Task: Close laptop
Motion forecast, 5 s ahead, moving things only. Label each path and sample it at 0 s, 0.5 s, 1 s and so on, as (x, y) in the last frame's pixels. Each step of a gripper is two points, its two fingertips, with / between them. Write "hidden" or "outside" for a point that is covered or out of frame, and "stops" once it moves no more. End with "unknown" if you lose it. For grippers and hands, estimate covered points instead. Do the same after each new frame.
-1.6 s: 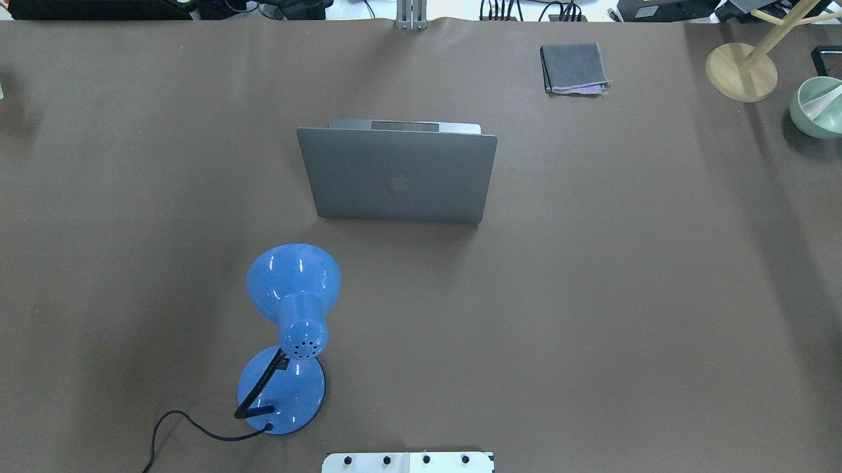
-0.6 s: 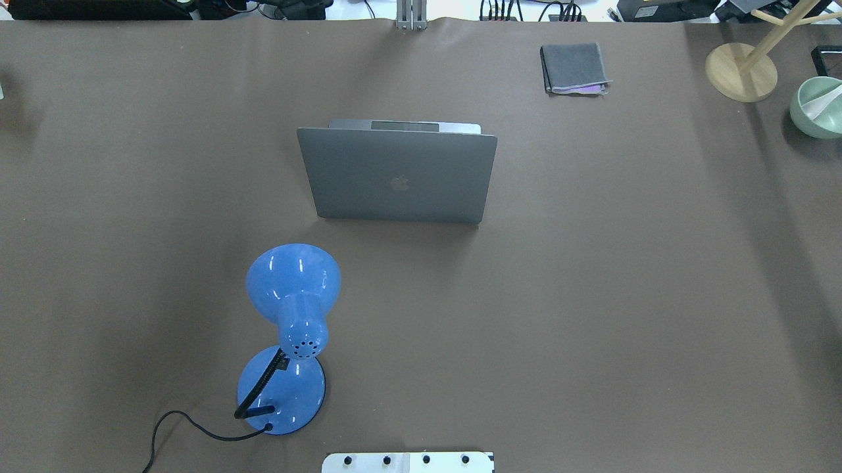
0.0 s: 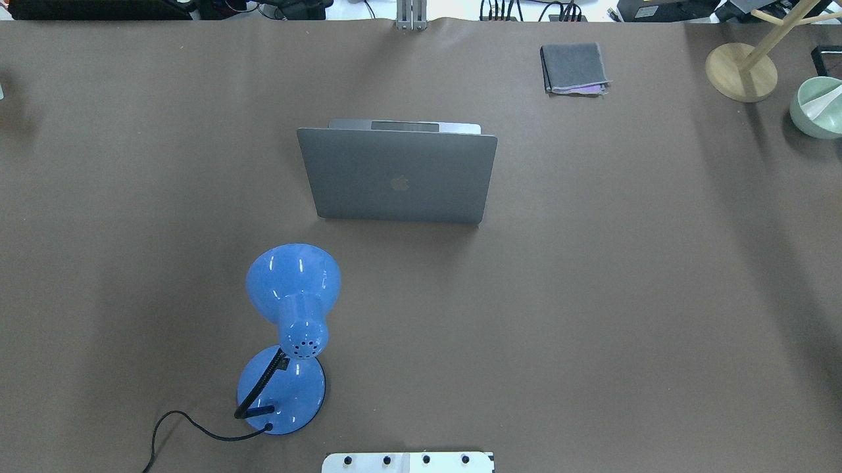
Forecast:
robot's left gripper: outside outside outside outside/(22, 83) (70, 91)/(92, 96) (178, 133)/(178, 133) (268, 170)/(268, 170) (310, 179)/(310, 179) (321, 175)/(321, 175) (325, 177)/(325, 177) (333, 174)/(333, 174)
robot's right gripper: outside outside outside (816, 132)/outside (717, 153)/(724, 153) (615, 186)/(615, 186) (554, 216)/(554, 216) (511, 221)/(511, 221) (491, 214)/(491, 214) (476, 187)/(476, 187) (472, 163)/(472, 163)

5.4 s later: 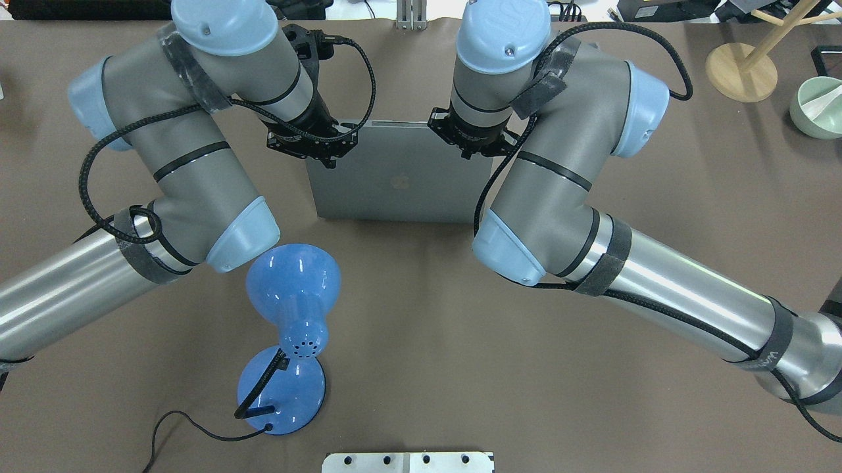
robot's left gripper: (332, 162)/(332, 162) (326, 130)/(326, 130) (327, 113)/(327, 113) (329, 109)/(329, 109) (330, 104)/(330, 104) (327, 112)/(327, 112) (330, 124)/(330, 124) (332, 125)/(332, 125) (343, 110)/(344, 110) (263, 86)/(298, 92) (25, 54)/(86, 75)
robot's right gripper: (467, 154)/(467, 154) (467, 146)/(467, 146) (466, 133)/(466, 133) (462, 122)/(462, 122) (462, 116)/(462, 116) (462, 119)/(462, 119) (463, 126)/(463, 126) (460, 124)/(460, 124) (467, 97)/(469, 97) (563, 85)/(602, 92) (783, 147)/outside

